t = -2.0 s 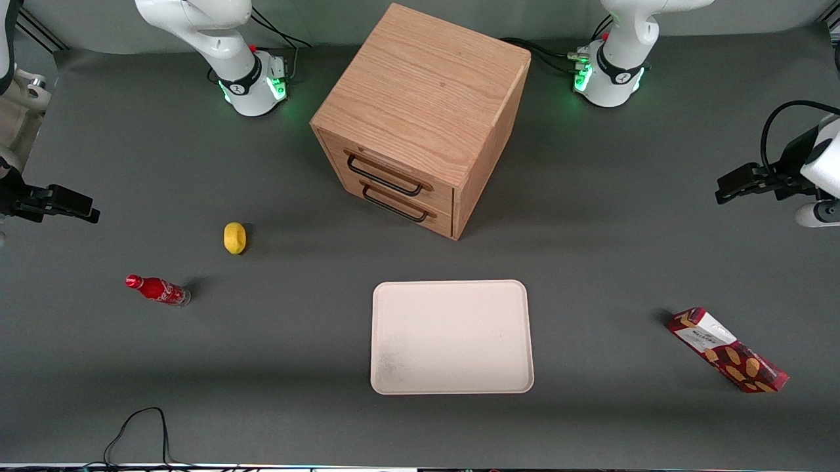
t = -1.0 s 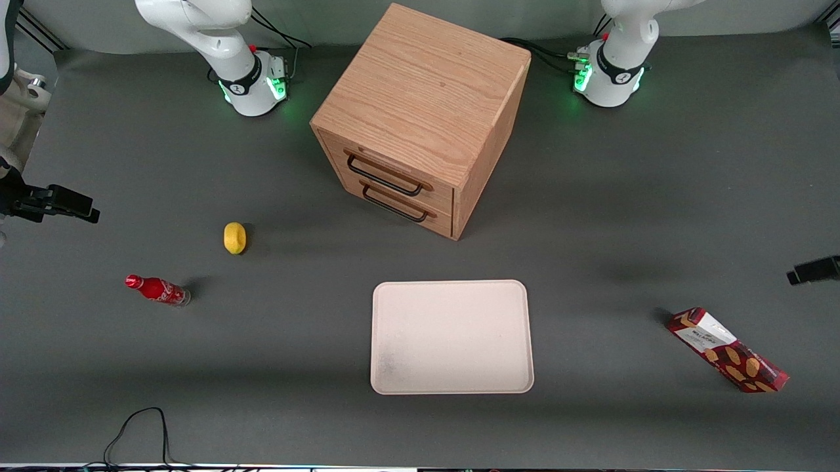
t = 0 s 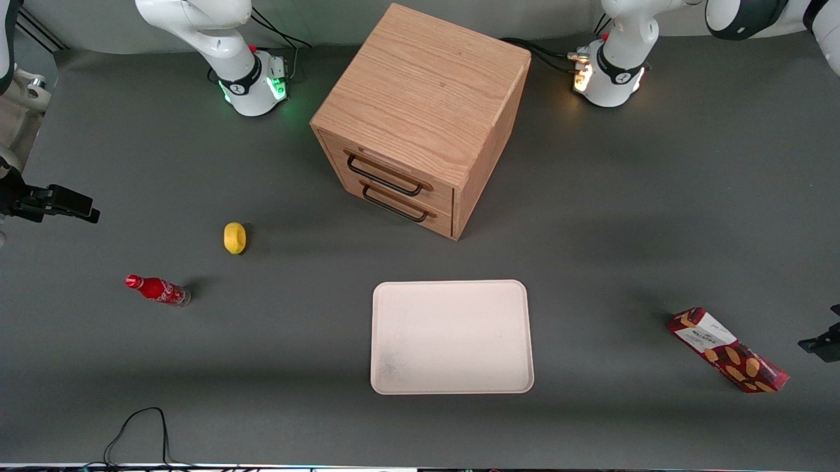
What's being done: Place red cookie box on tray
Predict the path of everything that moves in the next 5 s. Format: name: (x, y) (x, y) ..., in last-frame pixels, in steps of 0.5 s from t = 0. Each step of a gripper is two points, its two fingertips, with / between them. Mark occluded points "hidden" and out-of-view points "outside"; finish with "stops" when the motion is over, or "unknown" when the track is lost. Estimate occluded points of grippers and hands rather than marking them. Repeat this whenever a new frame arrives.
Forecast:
red cookie box: (728, 350) (728, 350) (728, 350) (727, 352) (726, 354) (774, 335) (824, 314) (730, 294) (636, 274) (547, 256) (532, 289)
gripper: (804, 347)/(834, 314) (767, 374)/(784, 338) (735, 371)/(750, 339) (730, 361)/(737, 345) (732, 353)/(732, 352) (760, 345)/(760, 344) outside outside (677, 269)/(678, 269) (545, 251)/(546, 251) (524, 282)/(525, 282)

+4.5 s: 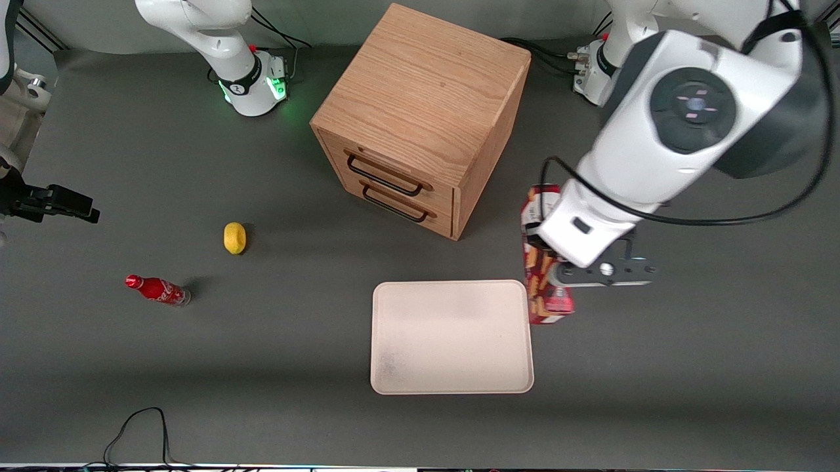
red cookie box: (547, 254) (533, 288) (518, 321) (515, 327) stops
gripper: (549, 251)/(550, 251) (525, 279)/(526, 279) (512, 322)/(512, 322) (514, 328)/(515, 328) (510, 331)/(521, 329) (501, 333)/(541, 325) (538, 275)/(589, 264) (583, 246)/(636, 230) (680, 232)/(731, 220) (742, 224)/(795, 215) (720, 223)/(774, 217)

